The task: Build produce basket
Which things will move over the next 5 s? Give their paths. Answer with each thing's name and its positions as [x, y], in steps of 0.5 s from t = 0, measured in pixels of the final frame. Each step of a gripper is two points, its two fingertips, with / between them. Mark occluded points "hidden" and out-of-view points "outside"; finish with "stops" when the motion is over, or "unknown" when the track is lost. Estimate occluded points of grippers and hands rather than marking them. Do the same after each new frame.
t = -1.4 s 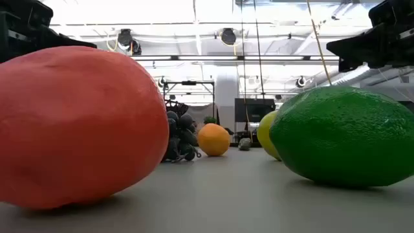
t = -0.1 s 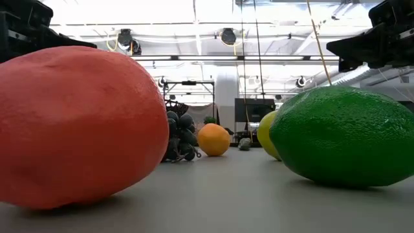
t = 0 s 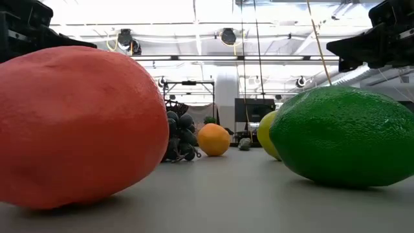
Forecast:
robot's left gripper: [96, 48]/[94, 48] [96, 48]/[94, 48] [96, 48]/[94, 48] [96, 48]/[94, 48] [96, 48]/[94, 48] [96, 48]/[94, 48] [96, 48]/[94, 46] [89, 3]/[89, 3] outside outside outside
robot's right gripper: [329, 48]/[329, 48] [329, 48]/[329, 48] [329, 48]/[329, 48] [329, 48]/[329, 48] [329, 48]/[329, 48] [329, 48]/[329, 48] [329, 48]/[329, 48] [329, 46]/[329, 46] [322, 51]/[322, 51] [320, 63]/[320, 63] [312, 39]/[312, 39]

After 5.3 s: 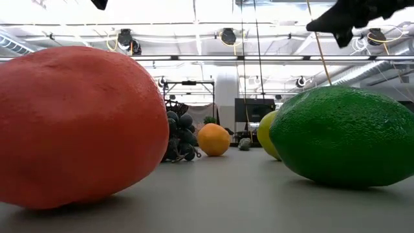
celery stalk: hidden hidden hidden hidden hidden [333, 104] [315, 88] [300, 73] [299, 66] [295, 60] [279, 69]
robot's left gripper: outside outside outside [155, 9]/[155, 9] [157, 14]/[156, 13] [161, 2]/[161, 2] [192, 9]/[191, 2] [250, 33]/[253, 37] [288, 53]/[285, 76] [283, 58]/[281, 66] [275, 62]/[275, 68]
robot's right gripper: [306, 27]/[306, 27] [294, 26]/[294, 26] [304, 69]/[304, 74] [346, 111]/[346, 114] [375, 144]/[374, 140] [354, 124]/[354, 124] [295, 76]/[294, 77] [291, 89]/[291, 91] [286, 80]/[286, 82] [285, 75]/[285, 79] [289, 53]/[288, 68]

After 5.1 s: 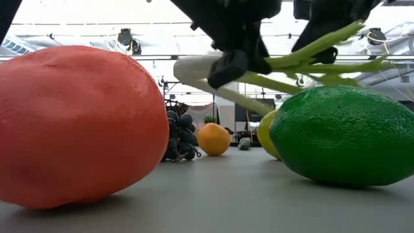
celery stalk: [275, 71] [208, 29] [158, 13] [143, 34] [133, 59] [127, 78] [129, 89] [131, 94] [140, 99] [149, 105] [154, 108]
robot's left gripper: [268, 61]/[267, 67] [218, 11]/[219, 13] outside [142, 23]/[146, 22] [126, 54]/[130, 53] [126, 76]/[130, 74] [123, 84]/[128, 82] [117, 86]/[129, 82] [134, 68]/[145, 65] [152, 66]/[163, 65] [151, 71]/[162, 71]
robot's right gripper: [292, 52]/[292, 67] [313, 52]/[316, 61] [310, 53]/[312, 62] [310, 53]/[312, 62] [293, 47]/[294, 57] [291, 49]/[293, 58] [292, 50]/[293, 58] [292, 50]/[293, 58] [292, 51]/[294, 60] stops

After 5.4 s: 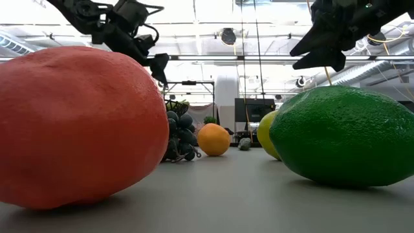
robot's left gripper: [149, 81]/[166, 82] [145, 93]/[158, 95] [151, 98]/[159, 99] [157, 93]/[158, 93] [144, 71]/[145, 72] [144, 74]/[148, 74] [149, 64]/[158, 62] [138, 53]/[143, 49] [144, 41]/[146, 35] [140, 30]/[142, 23] [128, 21]/[127, 12]
robot's right gripper: [291, 53]/[294, 66] [290, 56]/[293, 68] [289, 58]/[292, 70] [291, 57]/[293, 70] [291, 58]/[293, 70] [293, 56]/[295, 70] [295, 55]/[296, 70] [297, 58]/[297, 72] [273, 47]/[274, 67] outside/[266, 24] outside

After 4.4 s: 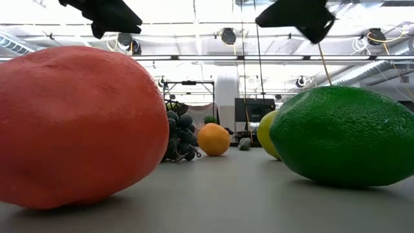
dark green lime: [345, 136] [345, 136] [345, 136] [344, 136] [328, 125] [285, 82] [255, 37] [228, 1] [214, 2] [214, 8] [219, 12]
robot's left gripper: [141, 31]/[143, 25] [131, 24]/[130, 15] [118, 18]/[115, 8] [119, 17]/[115, 7] [132, 16]/[131, 9] [132, 9]/[131, 4] [127, 3]/outside [124, 4]/outside [120, 7]/outside stops
robot's right gripper: outside/[260, 25] outside outside outside/[345, 62] [342, 159]/[330, 157] [288, 74]/[287, 99] [245, 3]/[233, 5] [220, 8]/[219, 12] [204, 4]/[217, 27] [206, 1]/[213, 34] [206, 8]/[214, 34]

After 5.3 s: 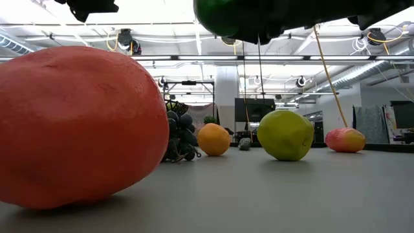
dark green lime: [221, 10] [215, 25] [188, 34] [175, 68] [161, 102] hidden hidden hidden hidden hidden hidden
robot's left gripper: [119, 9]/[116, 2] [119, 10]/[115, 2] [119, 9]/[115, 2] [119, 9]/[115, 3] [119, 9]/[115, 3] [120, 11]/[117, 5] [122, 12]/[120, 4] [62, 28]/[56, 10] outside outside outside
robot's right gripper: [209, 20]/[215, 31] [202, 28]/[212, 45] [177, 36]/[188, 50] [154, 78]/[167, 87] [158, 83]/[174, 93] [177, 22]/[187, 40] outside/[245, 2] outside/[268, 11] outside/[256, 6] [250, 0]/[247, 13] outside/[248, 10]

